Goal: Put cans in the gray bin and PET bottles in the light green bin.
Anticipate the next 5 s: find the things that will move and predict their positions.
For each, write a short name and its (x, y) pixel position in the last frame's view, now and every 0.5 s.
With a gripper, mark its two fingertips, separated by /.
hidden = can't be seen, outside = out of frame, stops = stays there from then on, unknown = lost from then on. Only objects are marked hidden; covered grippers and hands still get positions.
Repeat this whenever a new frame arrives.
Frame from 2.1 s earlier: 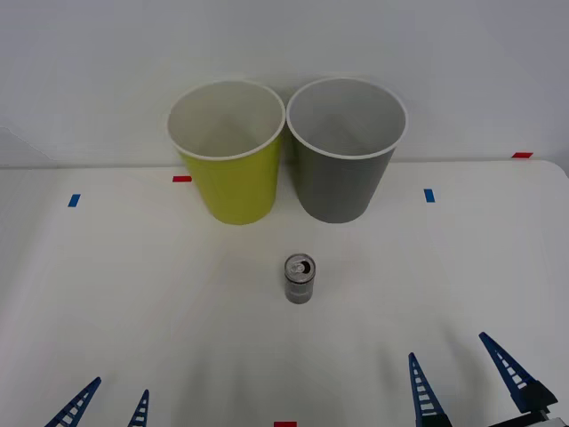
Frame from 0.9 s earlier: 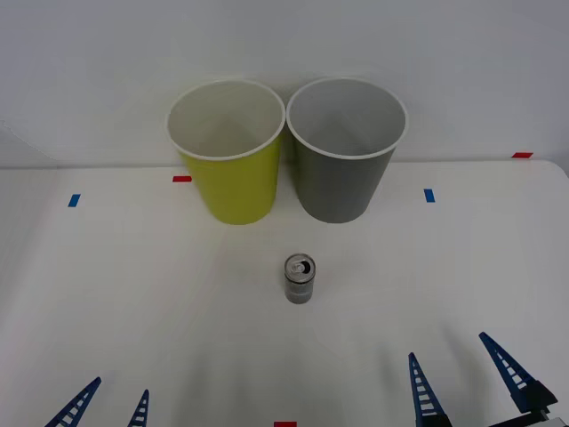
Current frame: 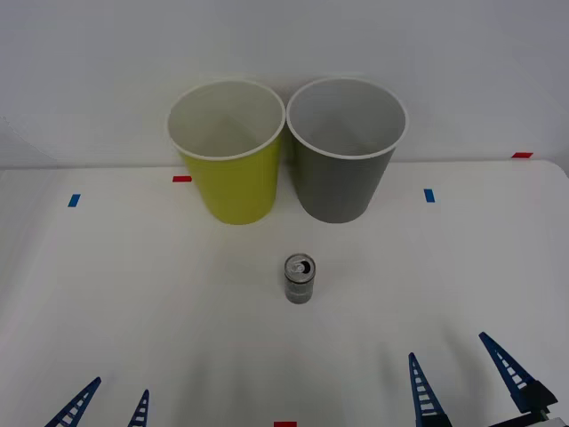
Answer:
robot's left gripper: (143, 394)/(100, 383) (143, 394)/(100, 383) (143, 394)/(100, 383) (143, 394)/(100, 383) (143, 394)/(100, 383) (143, 394)/(100, 383) (143, 394)/(100, 383) (143, 394)/(100, 383) (163, 382)/(95, 351) (203, 364)/(149, 319) (254, 330)/(206, 292)

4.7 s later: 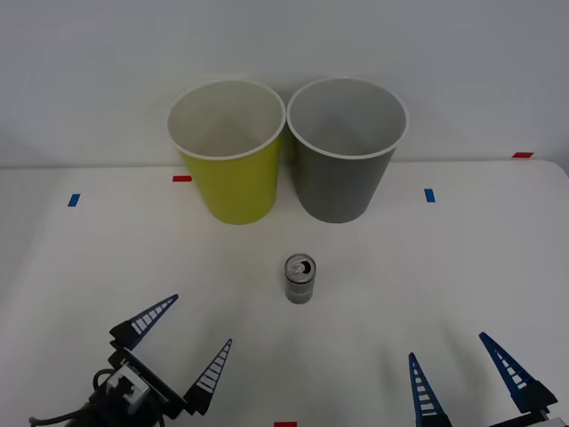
Pepsi can: (300, 278) (300, 278) (300, 278) (300, 279) (301, 279) (302, 279) (307, 268) (309, 255) (282, 206) (268, 140) (291, 67)
robot's left gripper: (225, 343)/(175, 301) (273, 318)/(225, 282) (303, 311)/(255, 276) (325, 301)/(278, 268) (332, 284)/(286, 253) (328, 274)/(303, 257) (318, 264)/(316, 263) (319, 250)/(318, 248) (293, 212)/(291, 211) (271, 137)/(269, 136) (294, 44)/(291, 44)

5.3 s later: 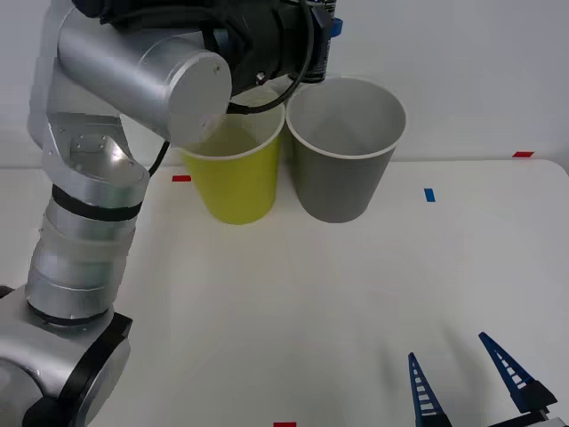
Pepsi can: (314, 34) (359, 36) (364, 43) hidden hidden hidden hidden hidden hidden hidden hidden
robot's left gripper: (323, 22)/(321, 22) (372, 21)/(369, 20) (377, 33)/(374, 32) (398, 39)/(346, 26) (367, 73)/(306, 58) (303, 174)/(244, 153) (257, 246)/(198, 224) (238, 275)/(178, 251) (202, 332)/(141, 318) (172, 369)/(106, 353) (159, 381)/(90, 368)

